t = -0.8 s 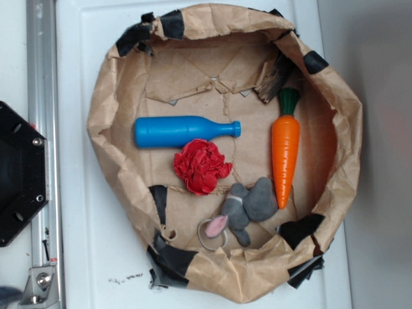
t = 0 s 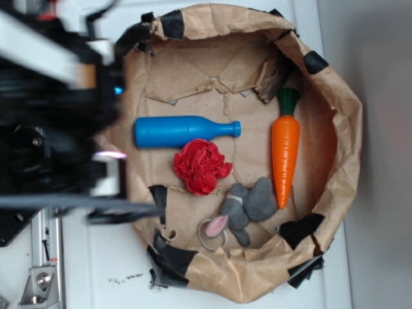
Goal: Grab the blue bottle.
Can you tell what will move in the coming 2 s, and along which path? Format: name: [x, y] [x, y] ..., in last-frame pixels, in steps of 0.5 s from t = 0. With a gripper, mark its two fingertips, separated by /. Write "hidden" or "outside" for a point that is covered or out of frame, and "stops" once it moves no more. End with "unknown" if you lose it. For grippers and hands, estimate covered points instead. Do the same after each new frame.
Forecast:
black robot gripper: [106, 59]/[111, 173] [138, 73]/[140, 170] [169, 88]/[169, 168] [185, 105]/[183, 163] [203, 103]/[201, 145]

